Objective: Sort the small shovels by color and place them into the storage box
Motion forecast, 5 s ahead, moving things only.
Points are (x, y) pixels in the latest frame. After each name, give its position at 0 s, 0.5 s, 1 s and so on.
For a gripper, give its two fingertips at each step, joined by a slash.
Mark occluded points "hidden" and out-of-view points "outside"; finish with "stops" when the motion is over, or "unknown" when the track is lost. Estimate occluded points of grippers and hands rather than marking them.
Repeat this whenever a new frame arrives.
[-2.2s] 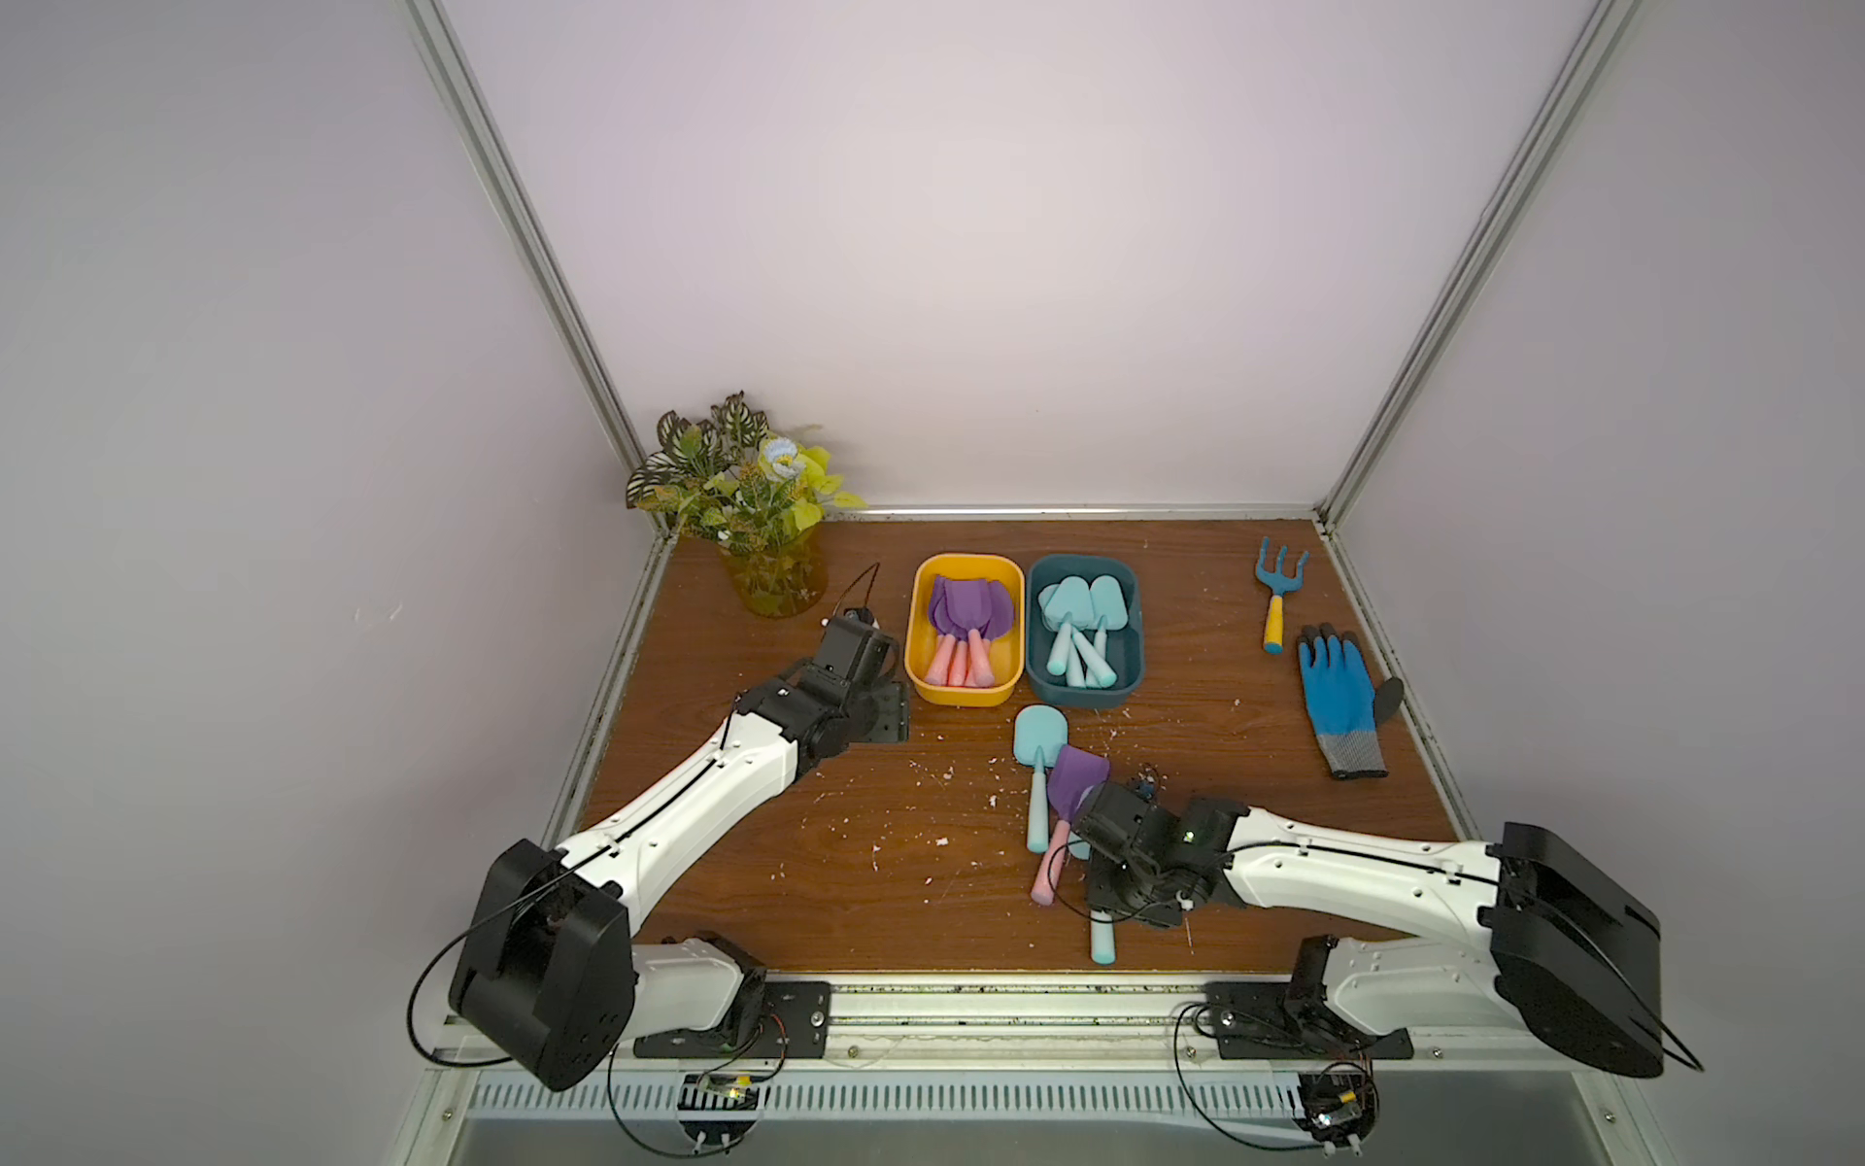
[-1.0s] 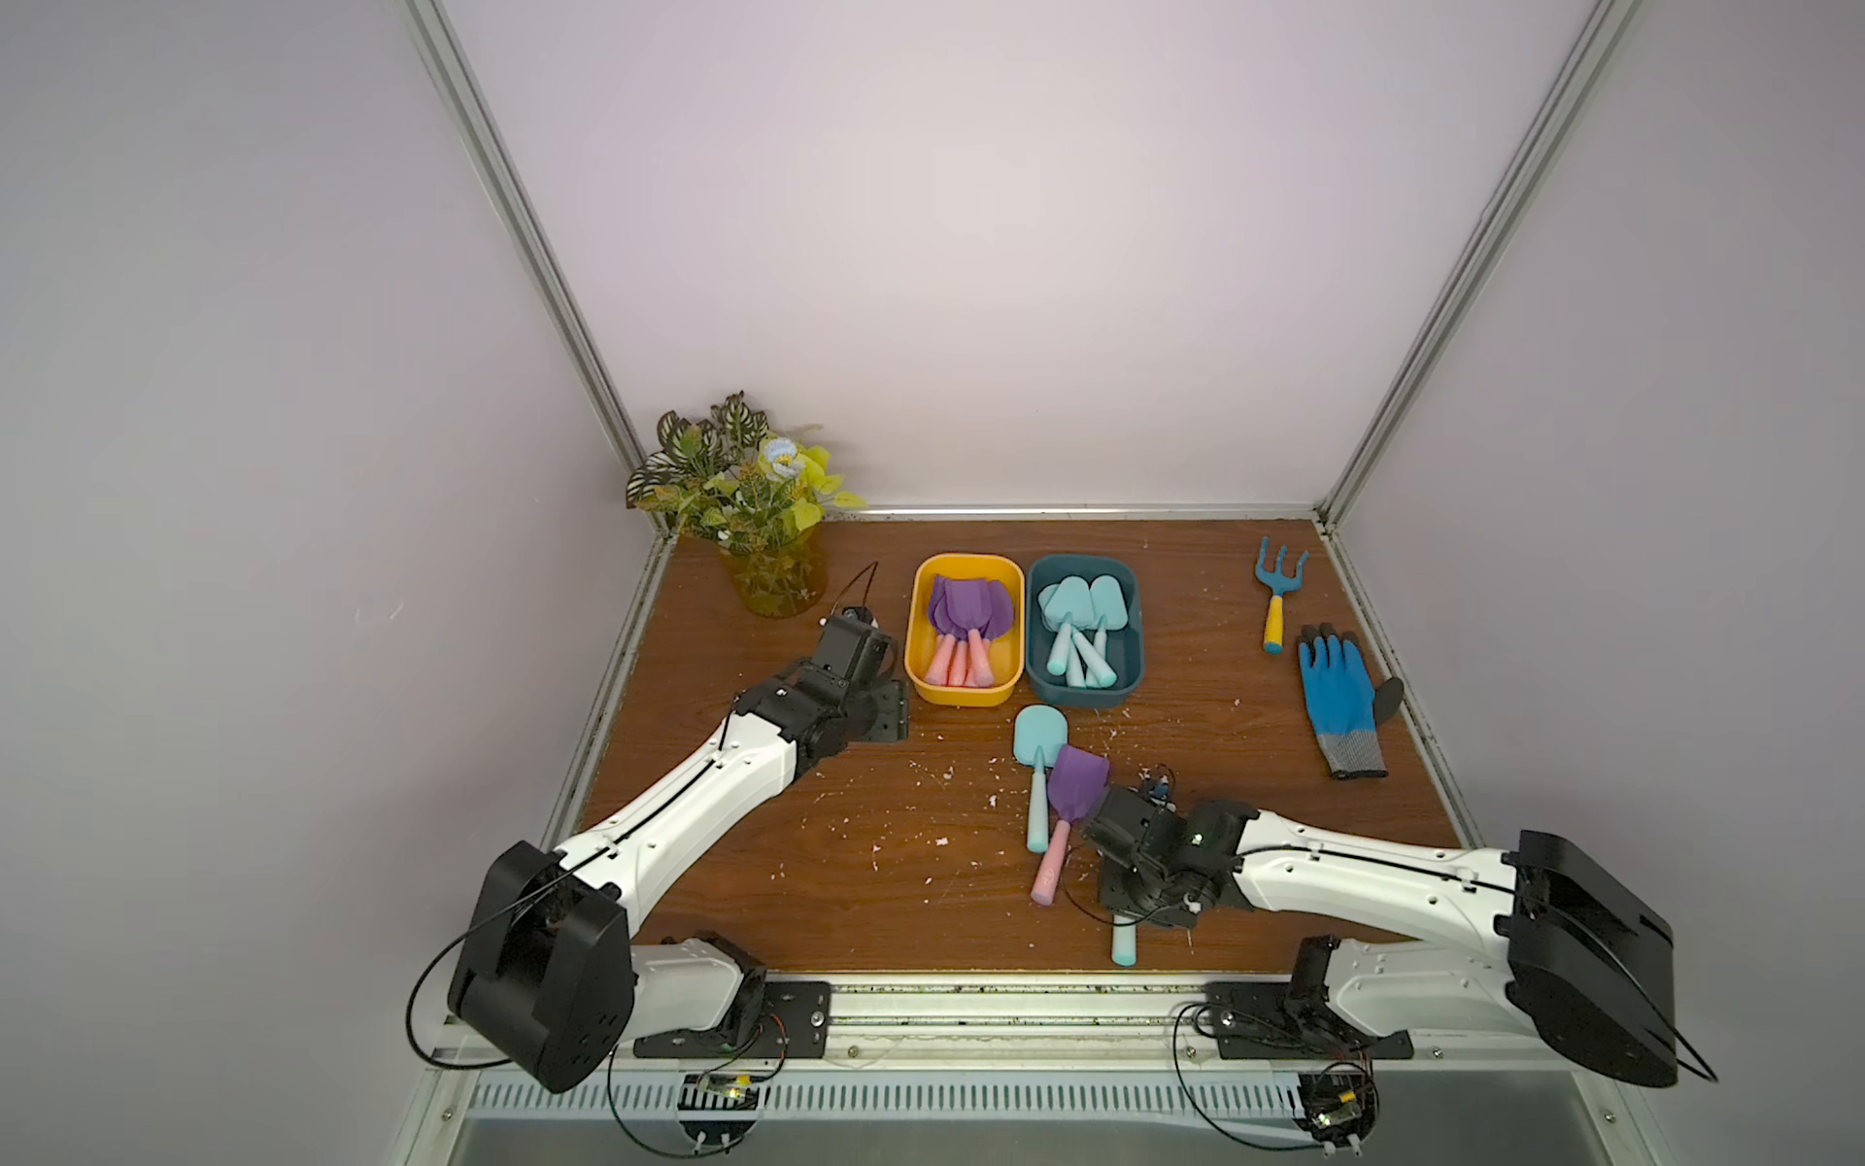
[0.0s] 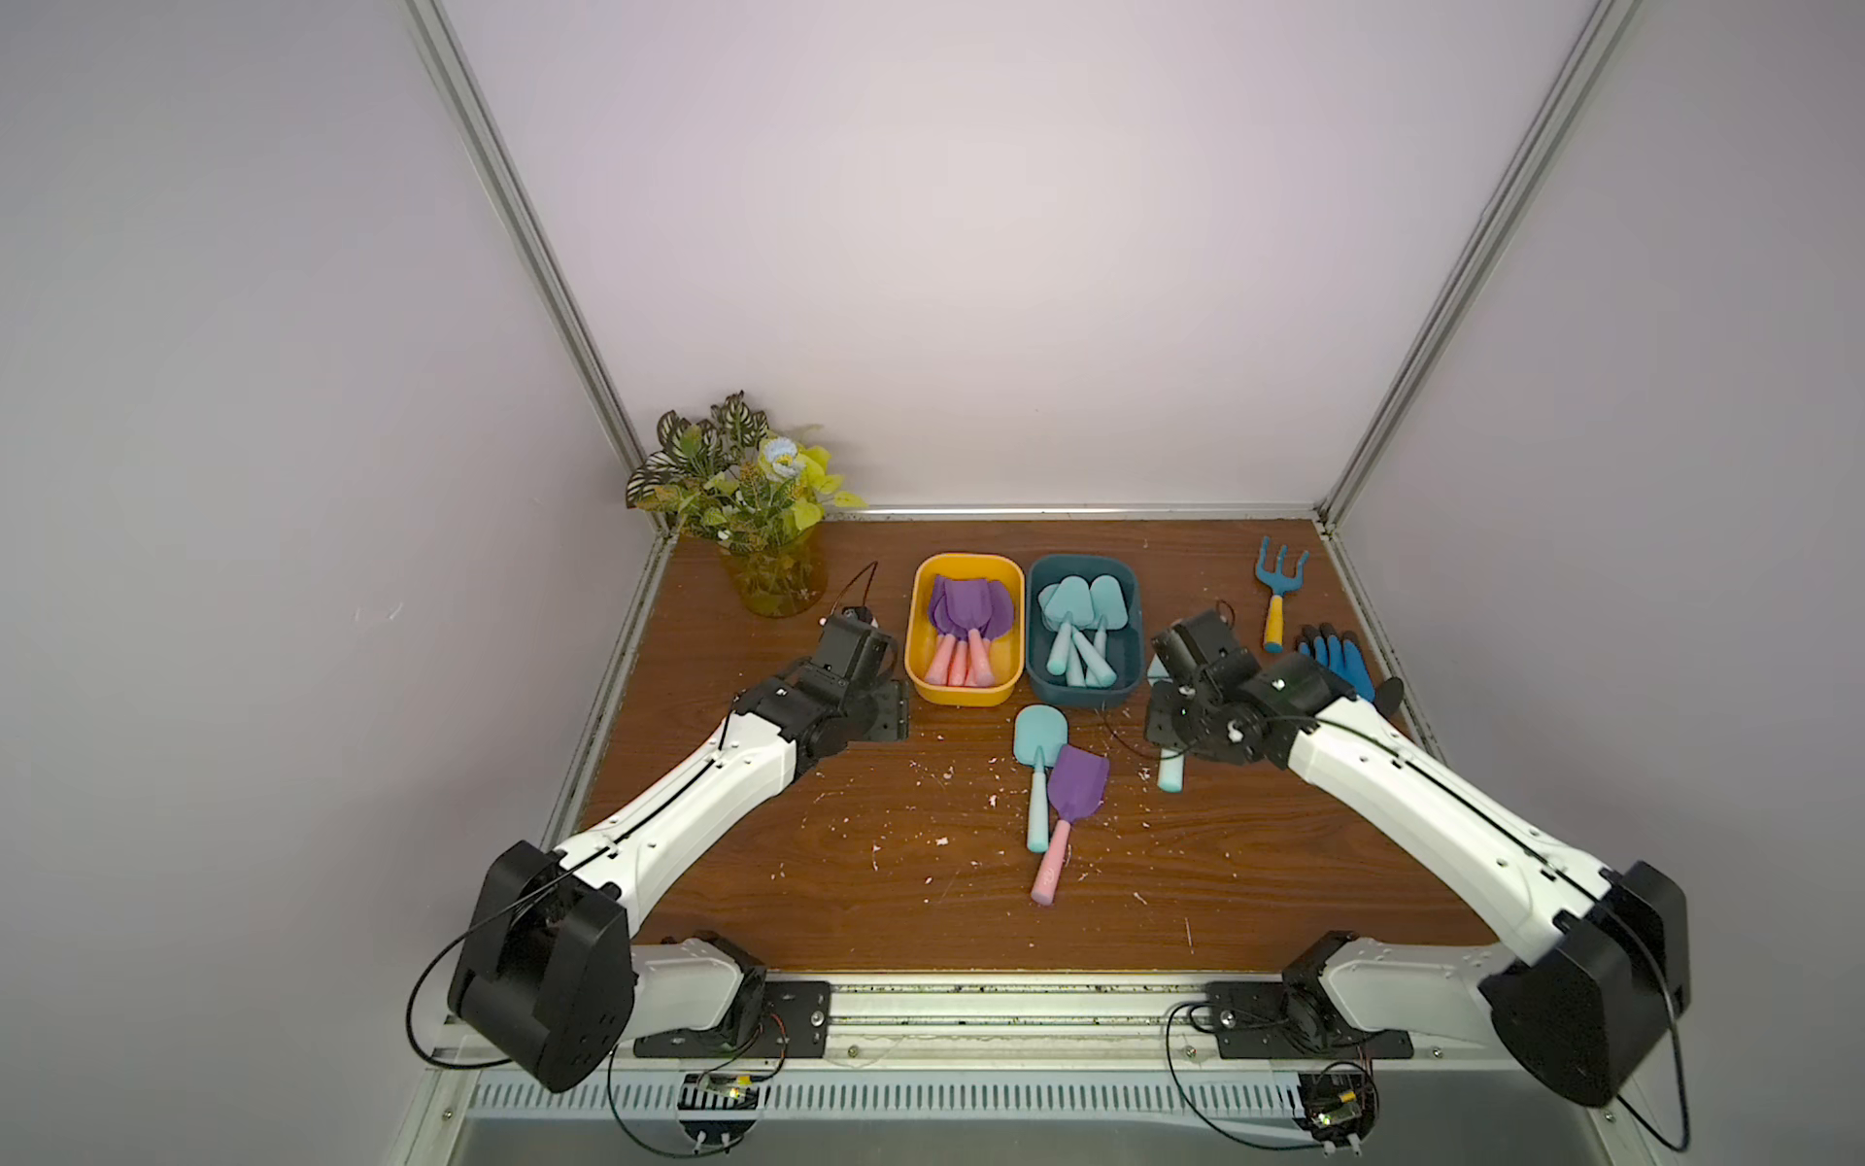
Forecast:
light blue shovel: (1166, 720) (1107, 586) (1110, 592) (1104, 606) (1097, 618) stops
robot's left gripper: (853, 706)/(902, 705) (855, 707)/(904, 706) (854, 712)/(903, 711) (854, 711)/(903, 711) (854, 711)/(902, 711) (854, 711)/(902, 711) (854, 711)/(902, 711) (854, 711)/(902, 711) (853, 711)/(902, 711) (857, 706)/(904, 706) (942, 736)/(989, 746)
robot's right gripper: (1161, 723)/(1176, 726) (1105, 600)/(1119, 600) (1114, 606)/(1127, 603) (1109, 624)/(1121, 621) (1096, 633)/(1108, 630) (1087, 633)/(1100, 631) (1094, 636)/(1106, 634) (1095, 644)/(1107, 642) (1097, 638)/(1119, 635) (1133, 580)/(1159, 579) (1154, 672)/(1180, 672)

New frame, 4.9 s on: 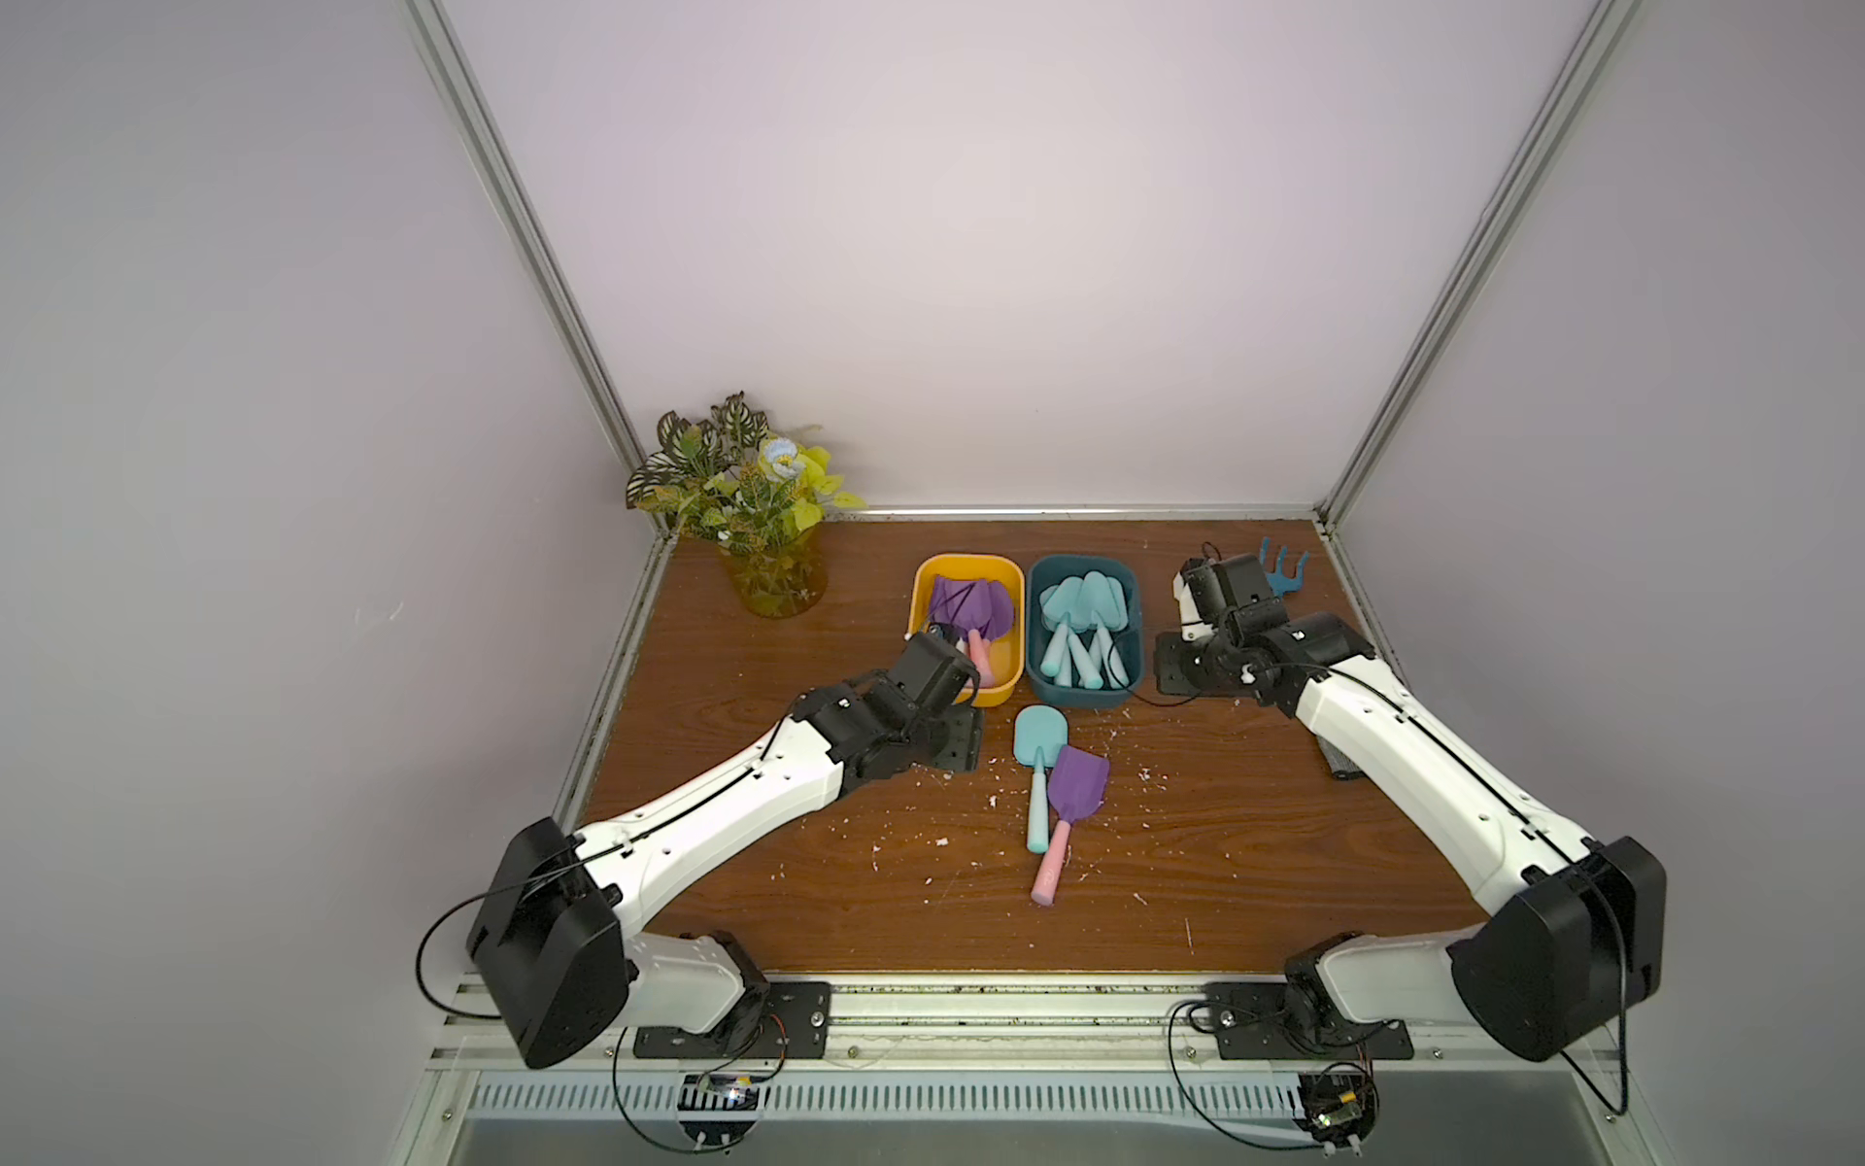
light blue shovel: (1037, 772) (1037, 772) (1037, 772) (1037, 772) (1037, 772) (1037, 772) (1036, 771) (1029, 766) (1023, 761) (1026, 767) (1072, 668)
robot's left gripper: (932, 727)/(979, 735) (990, 796)/(1038, 812) (997, 810)/(1045, 826) (1009, 817)/(1053, 833) (1016, 813)/(1050, 825) (1009, 817)/(1037, 828) (1009, 815)/(1025, 821) (997, 809)/(1013, 815) (991, 805)/(1008, 811) (991, 818)/(1008, 824) (1037, 731)/(1056, 736)

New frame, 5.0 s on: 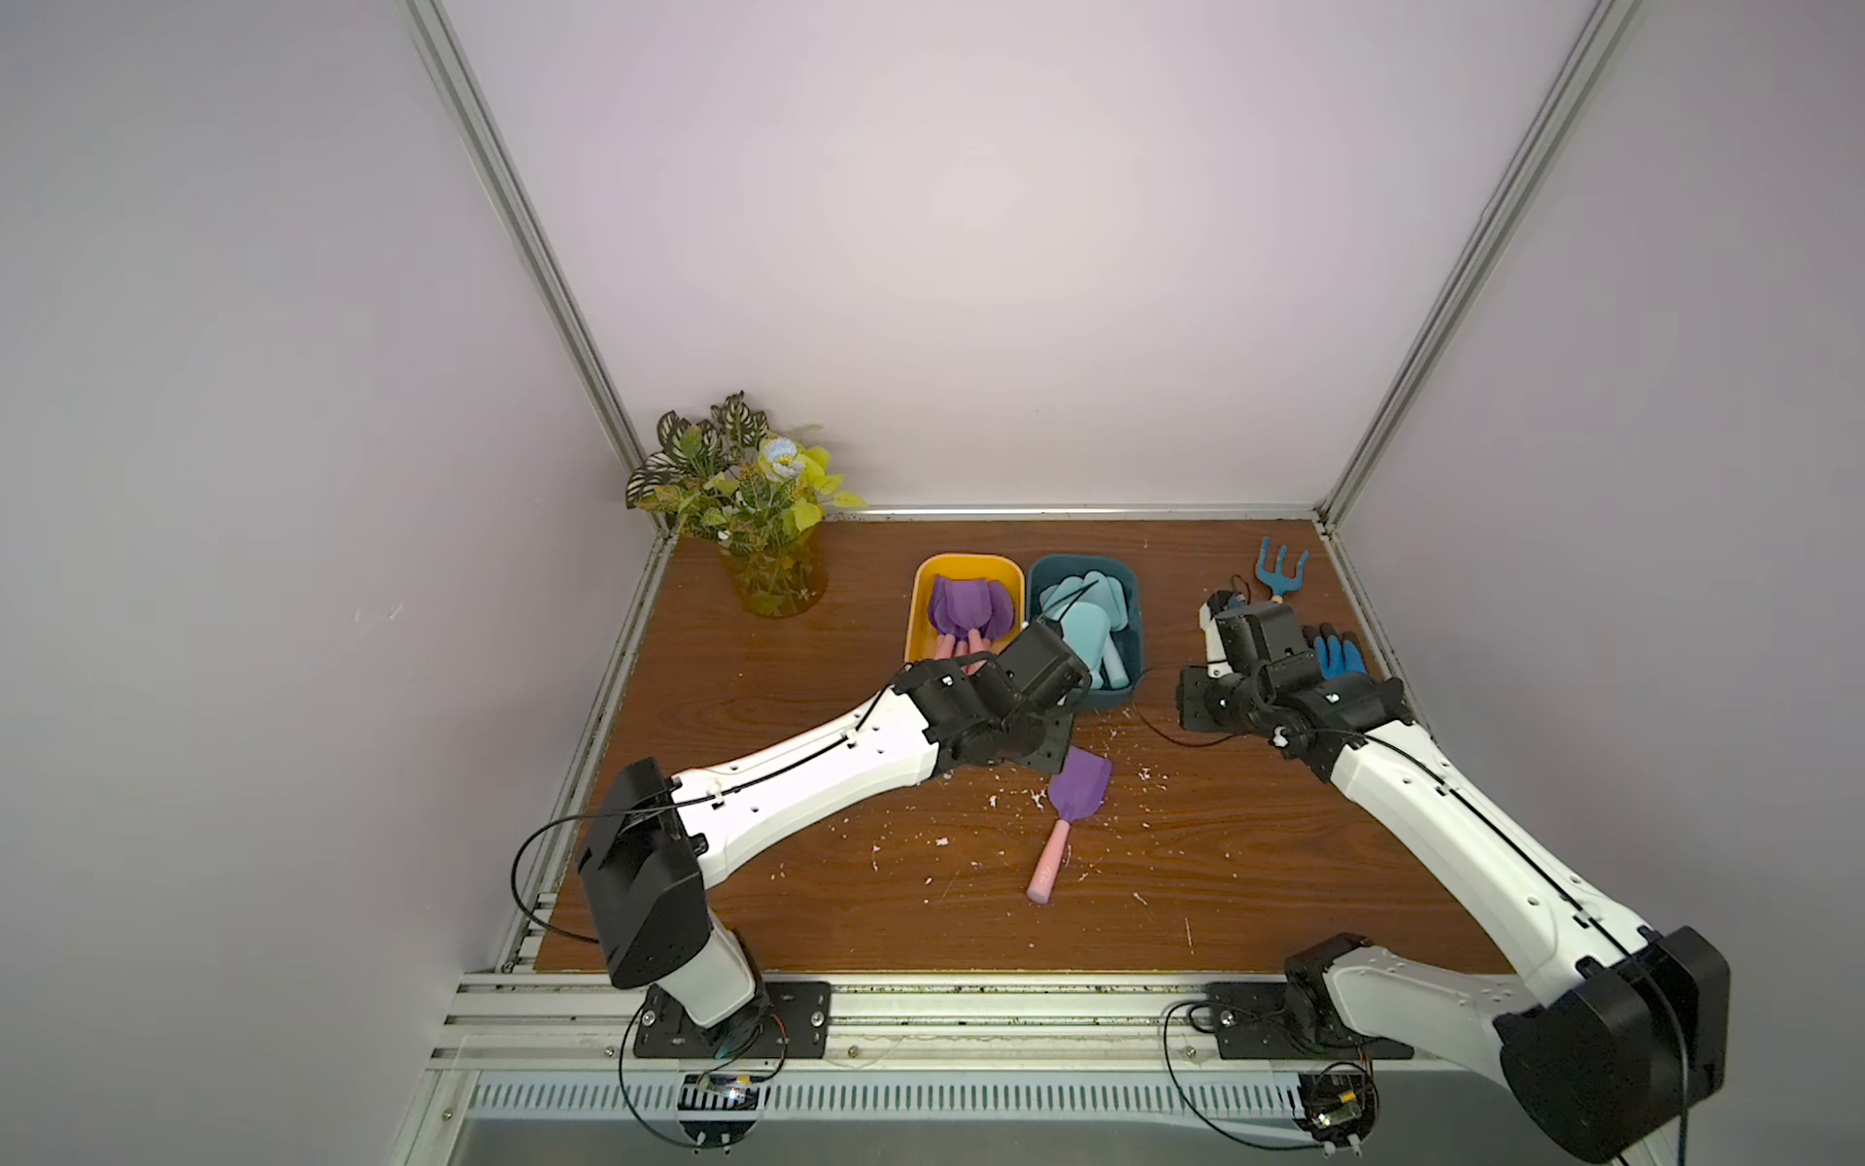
light blue shovel: (1072, 668) (1085, 618) (1091, 598) (1087, 616) (1087, 621) stops
robot's left gripper: (1037, 731)/(1056, 736) (1066, 627)/(1083, 630) (1071, 647)/(1088, 649) (1075, 656)/(1091, 657) (1069, 661)/(1085, 661) (1066, 663)/(1085, 664) (1064, 663)/(1088, 664) (1083, 656)/(1109, 656) (1096, 660)/(1125, 661) (1066, 616)/(1104, 618) (896, 641)/(940, 639)
robot's right gripper: (1176, 691)/(1201, 692) (1181, 695)/(1207, 696) (1179, 699)/(1204, 700) (1181, 709)/(1206, 709) (1181, 710)/(1207, 710) (1181, 710)/(1207, 710) (1181, 713)/(1207, 713) (1181, 713)/(1207, 713) (1181, 714)/(1207, 714) (1180, 706)/(1206, 707) (1130, 744)/(1158, 747)

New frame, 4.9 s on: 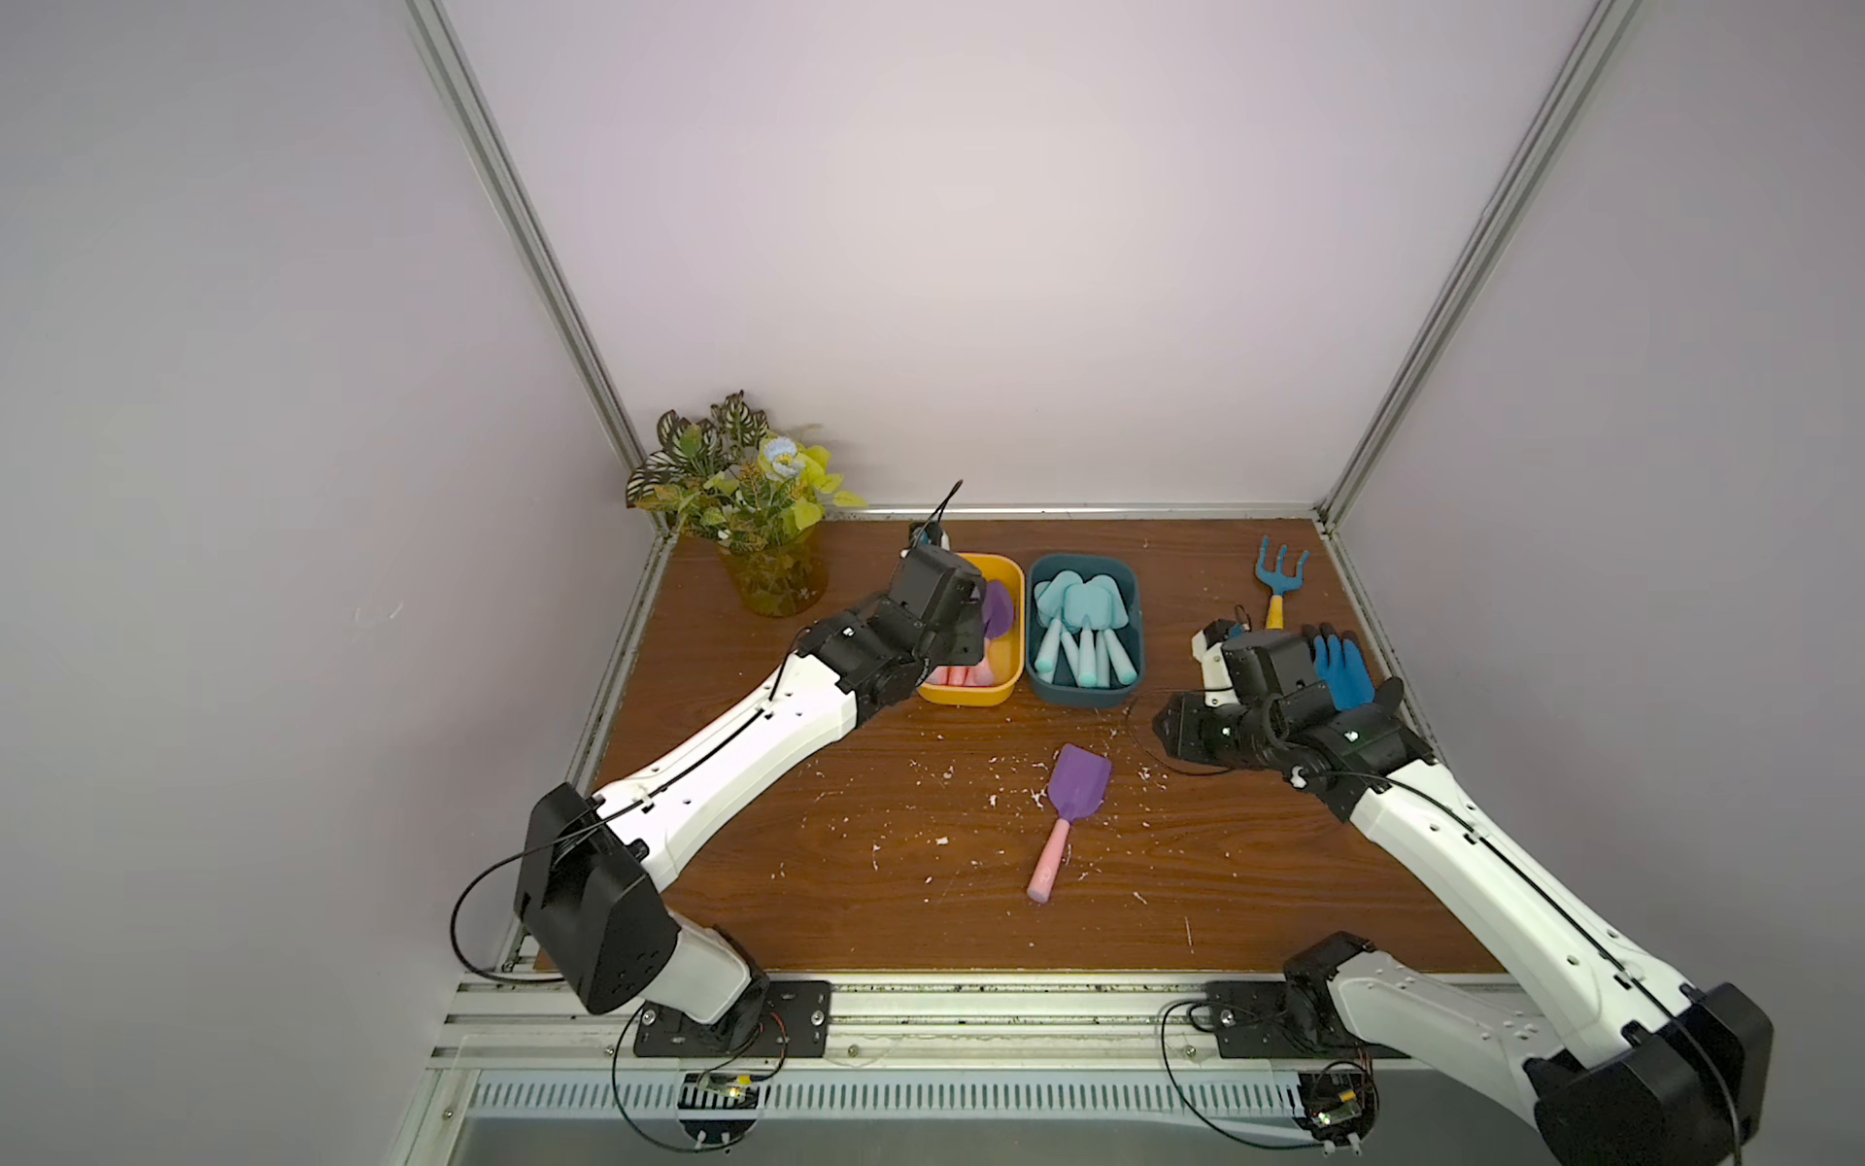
purple shovel with pink handle: (1067, 819) (1067, 819) (1067, 819) (1067, 819) (1067, 819) (1072, 816) (1078, 809) (1065, 768) (1014, 642) (969, 604) (955, 619)
robot's left gripper: (928, 620)/(973, 619) (828, 689)/(873, 684) (827, 700)/(871, 693) (827, 700)/(872, 693) (827, 698)/(871, 690) (827, 698)/(871, 691) (825, 702)/(870, 694) (828, 702)/(872, 695) (822, 700)/(869, 692) (815, 719)/(862, 710) (814, 728)/(861, 719)
robot's right gripper: (1149, 724)/(1175, 728) (1067, 820)/(1097, 824) (1033, 850)/(1072, 860) (1029, 859)/(1067, 870) (1027, 871)/(1058, 879) (1037, 873)/(1056, 878) (1075, 876)/(1091, 880) (1061, 829)/(1078, 829) (1001, 682)/(1017, 684) (955, 635)/(970, 638) (944, 652)/(958, 655)

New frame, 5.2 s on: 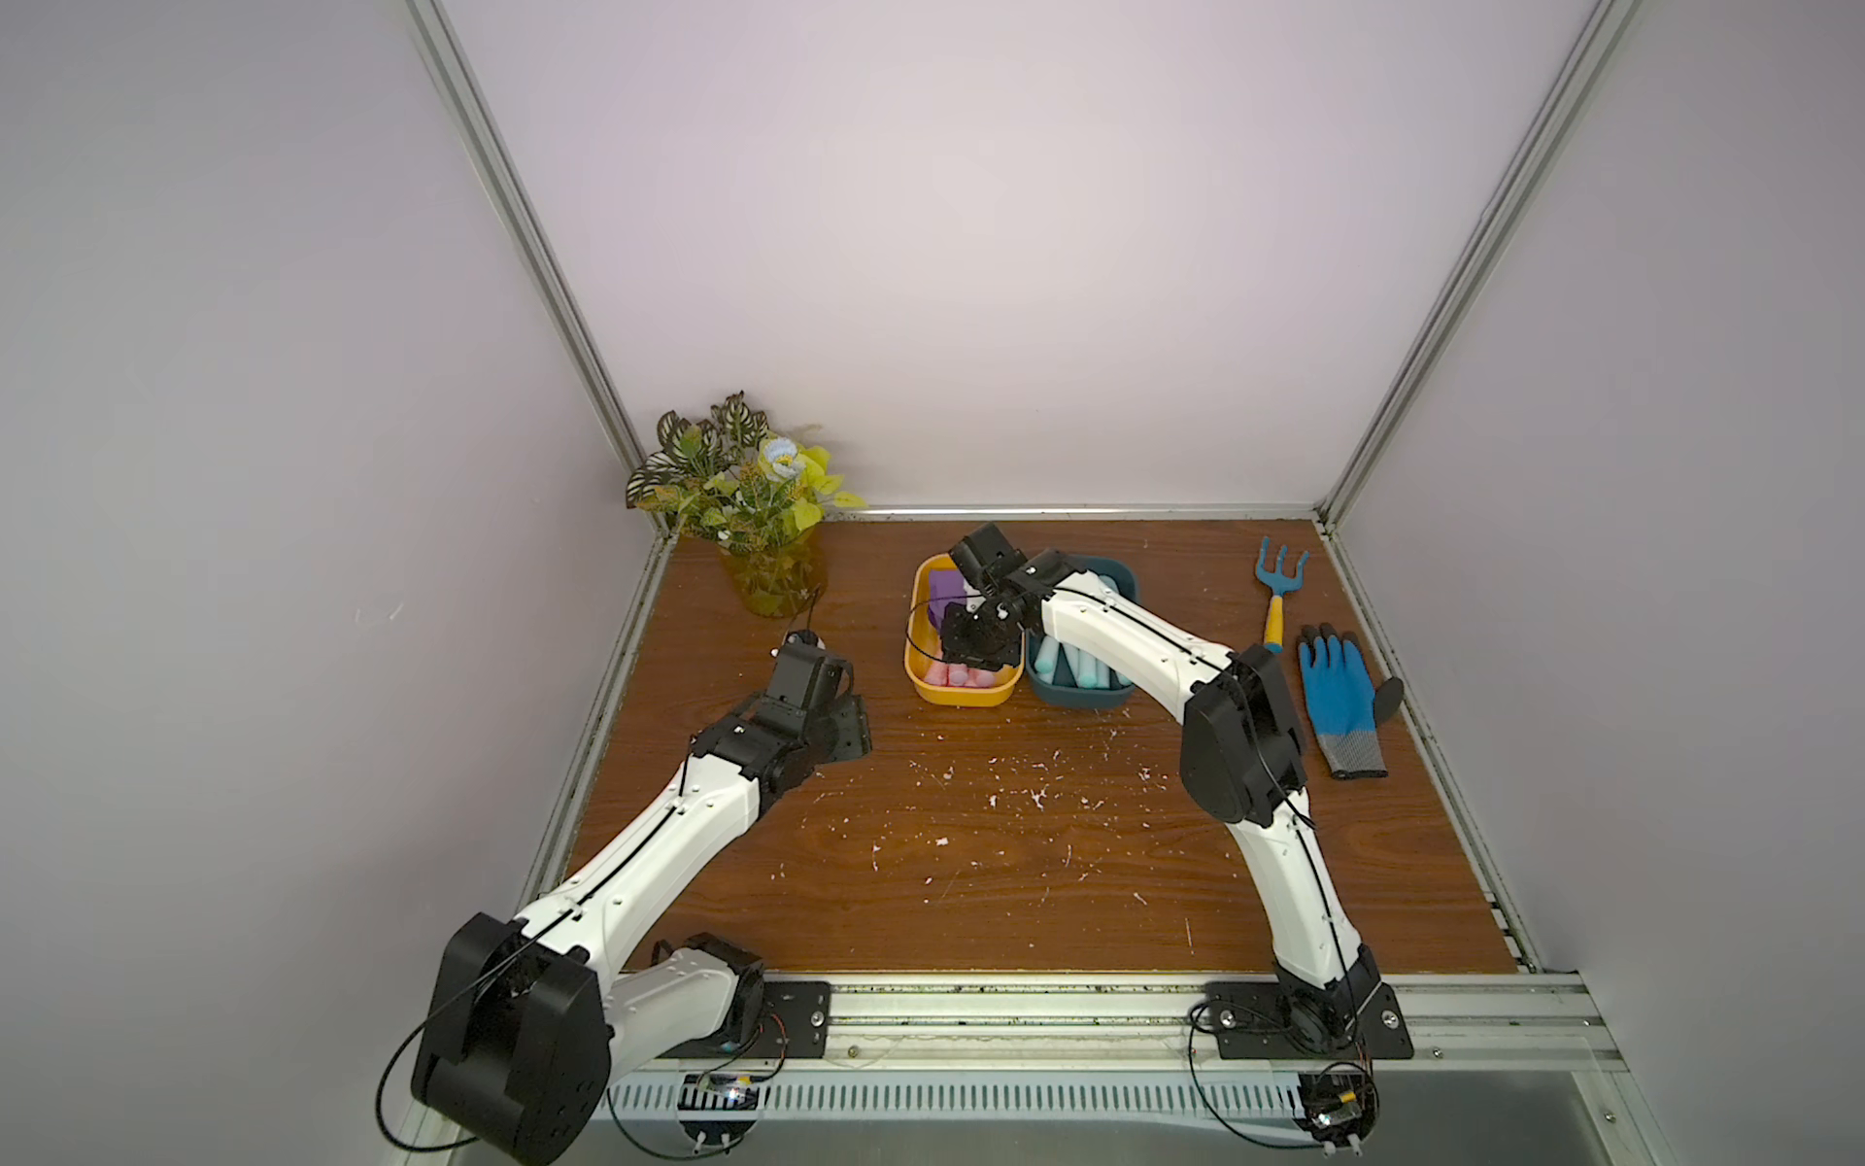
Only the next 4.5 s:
robot's left gripper: (815, 728)/(861, 719) (813, 727)/(860, 717) (812, 726)/(859, 716) (812, 726)/(859, 716) (811, 726)/(859, 716) (808, 719)/(857, 709) (784, 672)/(835, 659) (738, 704)/(792, 684) (699, 715)/(757, 694) (710, 688)/(774, 674)
robot's right gripper: (943, 655)/(958, 658) (943, 649)/(957, 653) (945, 647)/(959, 652) (944, 648)/(963, 655) (946, 642)/(970, 651) (1010, 597)/(1042, 600) (1232, 629)/(1285, 640) (1246, 705)/(1299, 716) (1211, 677)/(1282, 679) (1209, 680)/(1279, 682)

